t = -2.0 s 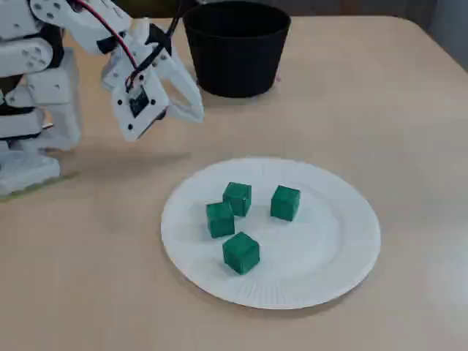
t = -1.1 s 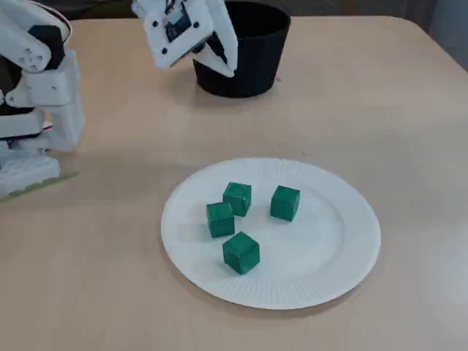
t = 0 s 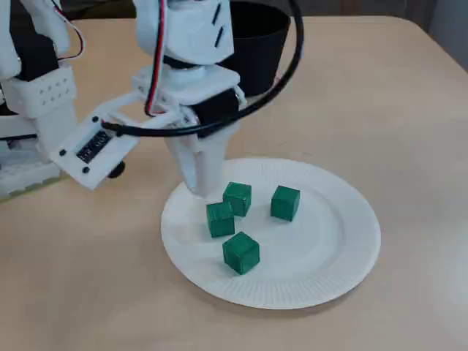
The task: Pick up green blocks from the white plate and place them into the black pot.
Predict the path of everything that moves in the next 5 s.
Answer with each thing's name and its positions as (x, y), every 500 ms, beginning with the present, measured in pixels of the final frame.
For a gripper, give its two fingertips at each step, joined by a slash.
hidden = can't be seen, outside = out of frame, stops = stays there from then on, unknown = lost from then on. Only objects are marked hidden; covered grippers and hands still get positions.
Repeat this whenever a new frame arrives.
green block: (241, 253) (241, 253) (241, 253) (276, 223) (341, 0) hidden (237, 1) hidden hidden hidden hidden
gripper: (197, 196)/(201, 199) (212, 218)/(252, 243) (219, 247)/(256, 272) (263, 242)/(279, 248) outside outside (233, 10)/(239, 2) (229, 6)/outside outside (192, 99)/(192, 99) (175, 156)/(175, 156)

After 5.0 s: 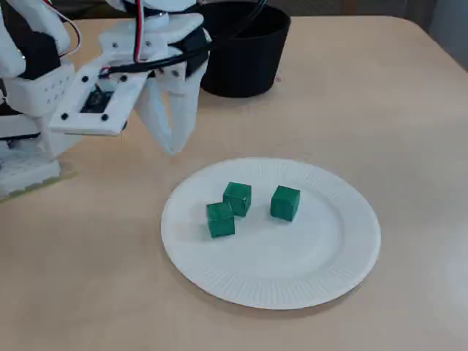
green block: (220, 219) (220, 219) (220, 219) (220, 219) hidden hidden (276, 187) hidden hidden (240, 23) hidden
gripper: (175, 156)/(175, 156) (182, 205)/(182, 205) (189, 210)/(224, 214) (191, 202)/(246, 205) (179, 213)/(230, 219) (201, 218)/(220, 219) (265, 193)/(285, 191) outside outside (238, 10)/outside outside

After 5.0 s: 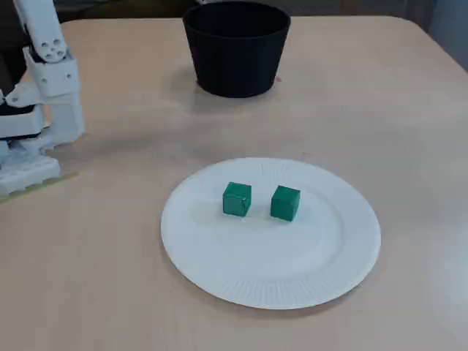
green block: (285, 203) (285, 203) (285, 203) (285, 203) (285, 203) (285, 203) (285, 201) (286, 194) hidden (210, 0) (244, 13)
green block: (237, 199) (237, 199) (237, 199) (237, 199) (238, 199) (240, 205) (235, 216) stops
gripper: outside (282, 61)/(282, 61) (248, 135)/(249, 135) (233, 175)/(282, 182) (253, 186)/(298, 189) (262, 197)/(302, 201) (267, 208)/(295, 212) (310, 180)/(327, 178) outside (215, 5)/outside (249, 23)/(256, 12)

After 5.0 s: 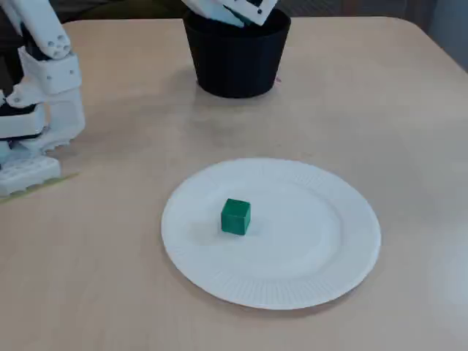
green block: (235, 216) (235, 216) (235, 216) (235, 216) (235, 216) (235, 216) (260, 207) (300, 190) hidden hidden hidden
gripper: (249, 23)/(256, 12) (260, 15)/outside (225, 72)/(225, 72) (208, 134)/(208, 134) (199, 191)/(244, 194) (209, 215)/(277, 225) (214, 221)/(265, 234) (285, 205)/(304, 205) outside outside outside

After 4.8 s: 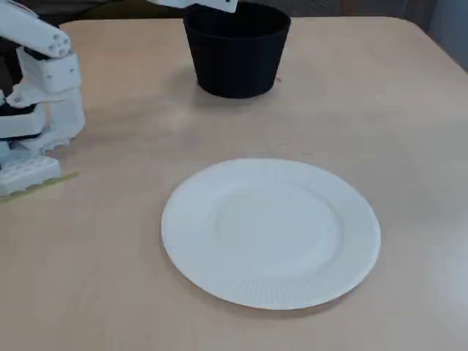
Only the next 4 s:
gripper: outside (240, 11)/outside (244, 1)/outside outside (191, 27)/(191, 27) (191, 112)/(191, 112) (192, 125)/(192, 125) stops

